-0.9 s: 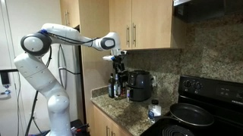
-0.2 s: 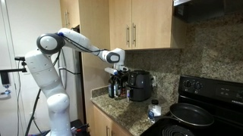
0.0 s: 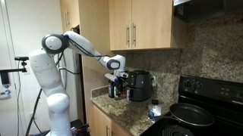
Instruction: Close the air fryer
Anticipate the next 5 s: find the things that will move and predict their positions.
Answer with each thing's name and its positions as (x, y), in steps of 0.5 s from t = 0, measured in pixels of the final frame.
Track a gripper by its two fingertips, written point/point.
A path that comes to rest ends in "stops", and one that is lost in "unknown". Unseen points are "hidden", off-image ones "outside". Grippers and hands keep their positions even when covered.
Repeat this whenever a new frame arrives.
gripper: (119, 95)/(113, 91) (122, 94)/(117, 90) (125, 91)/(120, 87) (124, 92)/(118, 88) (127, 89)/(121, 86) (131, 85)/(125, 82) (124, 89)/(118, 86) (126, 88)/(119, 85) (123, 69)/(116, 67) (124, 77)/(118, 75) (131, 89)/(125, 87)

